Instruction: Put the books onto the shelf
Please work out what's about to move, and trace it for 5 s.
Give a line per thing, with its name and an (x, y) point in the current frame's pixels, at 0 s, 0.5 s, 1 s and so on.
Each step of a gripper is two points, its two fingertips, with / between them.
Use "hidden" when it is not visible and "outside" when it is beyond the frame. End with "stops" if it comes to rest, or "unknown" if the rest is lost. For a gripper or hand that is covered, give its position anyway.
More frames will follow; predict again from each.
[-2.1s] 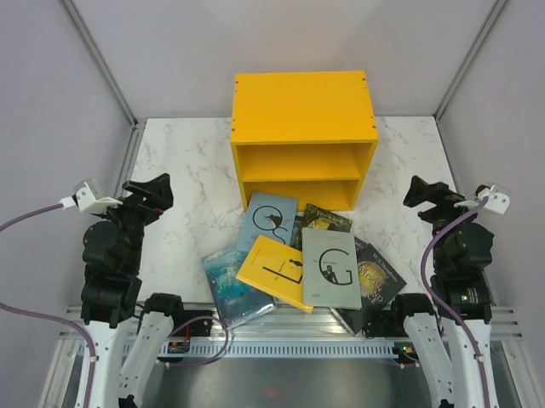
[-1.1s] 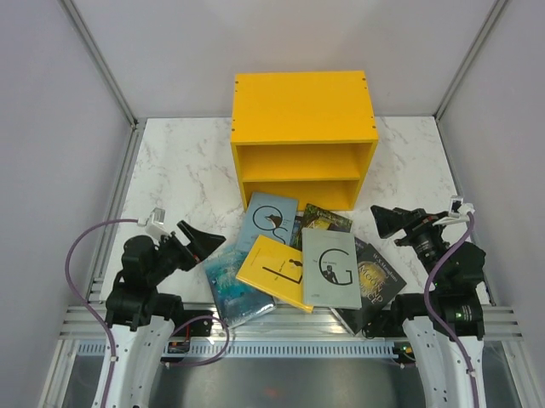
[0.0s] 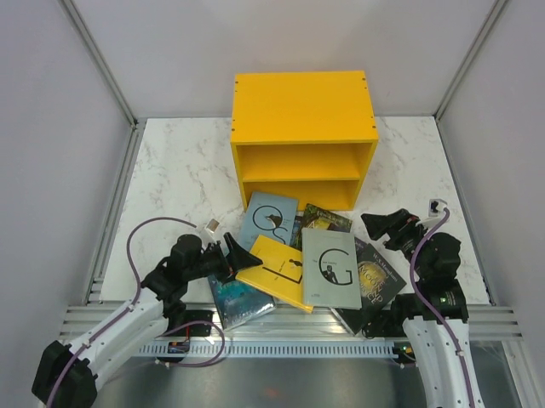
yellow book: (284, 272) (286, 270) (282, 265) (273, 258) (289, 258) (300, 258) (305, 260) (305, 247) (316, 196) (327, 95) (338, 99)
grey-green book with letter G: (330, 268) (334, 266) (340, 263) (347, 260) stops
robot's left gripper: (248, 272)/(261, 261) (255, 271)/(261, 263) (259, 261)/(260, 260) (246, 247)/(247, 247) (264, 246)/(264, 246) (272, 242)/(272, 242) (278, 236)/(279, 236) (260, 213)/(274, 212) (212, 211)/(234, 210) (201, 228)/(224, 229) (192, 230)/(217, 232)
robot's right gripper: (363, 215)/(381, 221) (363, 216)/(380, 223) (362, 218)/(379, 225) (348, 219)/(359, 220) (337, 239)/(339, 232) (330, 261)/(325, 252) (323, 264)/(321, 263) (323, 258)/(322, 258) (334, 209)/(334, 210) (344, 105)/(346, 107) (356, 98)/(358, 101)

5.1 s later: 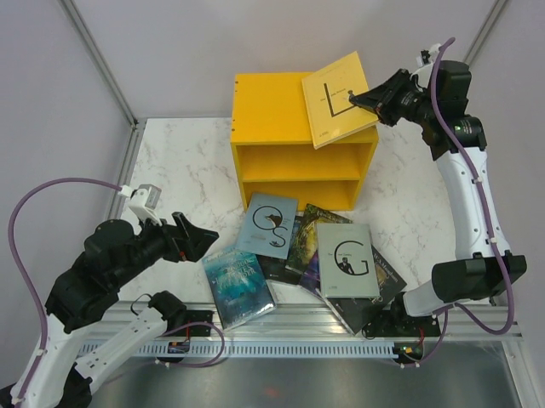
grey-green book with letter G: (347, 260) (347, 260) (347, 260) (347, 260) (347, 260) (347, 260) (343, 260) (331, 259) (322, 255) (298, 257) (289, 257)
robot's left gripper: (191, 230)/(217, 232) (191, 233)/(216, 236) (190, 235)/(215, 237) (189, 236)/(215, 238) (230, 251)/(251, 251) (274, 257)/(293, 258) (297, 258)/(318, 257) (311, 257)/(330, 255) (316, 245)/(319, 243) (288, 256)/(290, 255) (282, 250)/(285, 249)
robot's right gripper: (354, 100)/(356, 103) (358, 104)/(359, 107) (355, 96)/(365, 115) (376, 109)/(400, 127) (404, 156)/(432, 174) (361, 236)/(382, 253) (358, 245)/(369, 254) (354, 252)/(355, 253) (342, 250)/(345, 253) (331, 249)/(342, 260) (319, 257)/(325, 267)

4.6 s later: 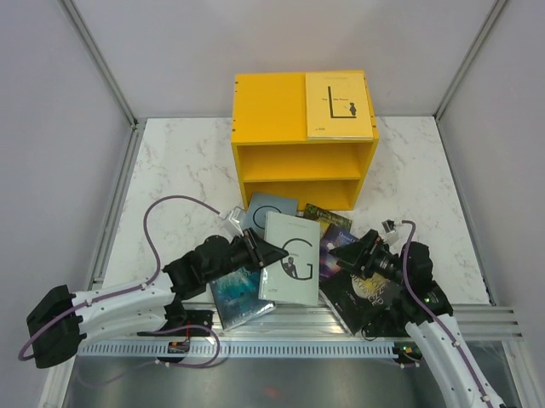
grey-green book with letter G: (290, 258) (288, 257) (280, 256) (277, 254) (275, 255) (283, 257) (305, 193) (326, 126) (322, 132) (305, 161) (279, 185)
robot's left gripper: (284, 252)/(287, 251) (282, 251)/(284, 250) (274, 250)/(276, 249) (269, 248)/(270, 246) (263, 252)/(270, 244) (229, 244)/(243, 234) (195, 249)/(208, 238) (198, 252)/(214, 241) (204, 255)/(221, 244) (220, 254)/(235, 246) (246, 243)/(264, 237)
robot's right gripper: (329, 252)/(336, 262) (312, 262)/(319, 271) (286, 290)/(291, 293) (290, 273)/(293, 275) (290, 271)/(292, 272) (307, 268)/(308, 268) (286, 249)/(287, 250) (352, 142)/(352, 144) (350, 116)/(359, 118) (329, 126)/(335, 127) (291, 172)/(295, 173)

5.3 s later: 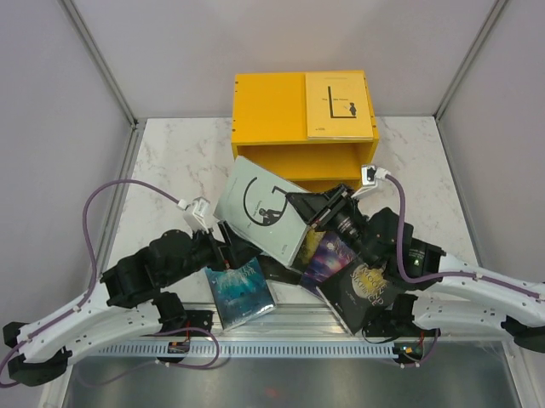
grey-green book with letter G: (267, 210) (237, 229) (241, 215) (287, 141) (333, 94) (347, 89) (339, 93) (341, 96) (344, 100) stops
robot's left gripper: (241, 248)/(261, 246) (209, 241)/(229, 236) (208, 238)/(229, 233) (205, 236)/(223, 231) (204, 236)/(223, 231) (203, 238)/(222, 233) (203, 239)/(221, 235) (201, 240)/(219, 235) (202, 240)/(220, 235) (224, 243)/(249, 240) (227, 228)/(246, 216)
robot's right gripper: (287, 194)/(291, 195) (240, 261)/(242, 261) (231, 268)/(233, 268) (280, 155)/(283, 158) (326, 97)/(328, 102) (347, 108)/(349, 113) (346, 111)/(347, 117) (359, 100)/(366, 120) (378, 113)/(395, 130) (395, 154)/(419, 168) (376, 197)/(397, 210)

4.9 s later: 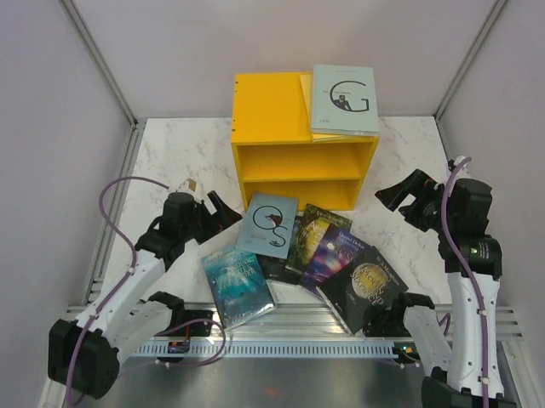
light blue book with letters OS: (267, 225) (267, 225) (269, 225) (270, 225) (271, 225) (275, 222) (279, 212) (278, 201) (276, 193) (271, 190) (276, 176)
robot's left gripper: (220, 229)/(240, 217) (236, 231)/(253, 221) (250, 234)/(258, 228) (259, 229)/(259, 229) (251, 234)/(251, 234) (255, 234)/(255, 234) (256, 220)/(256, 220) (258, 209)/(258, 209) (258, 204)/(258, 204) (251, 205)/(255, 193) (232, 211)/(240, 200)
robot's right gripper: (379, 193)/(400, 207) (374, 199)/(394, 212) (372, 206)/(392, 219) (363, 216)/(379, 228) (345, 233)/(354, 245) (339, 228)/(344, 239) (324, 228)/(331, 237) (295, 220)/(304, 229) (292, 217)/(294, 219) (288, 215)/(288, 215) (292, 194)/(292, 194)

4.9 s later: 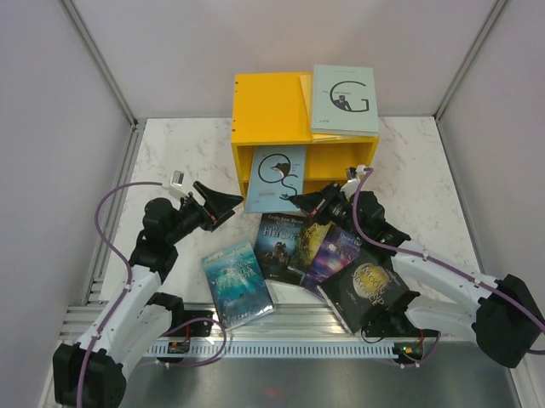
light blue book with letters OS: (276, 178) (274, 164) (274, 161) (274, 161) (274, 161) (272, 155) stops
robot's left gripper: (233, 210)/(241, 197) (230, 228)/(239, 216) (230, 235)/(240, 223) (230, 237)/(240, 225) (230, 238)/(240, 226) (230, 239)/(240, 227) (227, 245)/(239, 234) (217, 259)/(231, 245) (216, 257)/(230, 243) (218, 254)/(231, 240) (219, 253)/(232, 239)
robot's right gripper: (292, 199)/(292, 199) (285, 174)/(291, 179) (293, 176)/(303, 185) (298, 198)/(300, 200) (294, 201)/(295, 202) (294, 190)/(295, 190) (289, 184)/(289, 185) (281, 226)/(297, 230) (256, 290)/(275, 289) (248, 299)/(261, 299) (250, 301)/(254, 302)

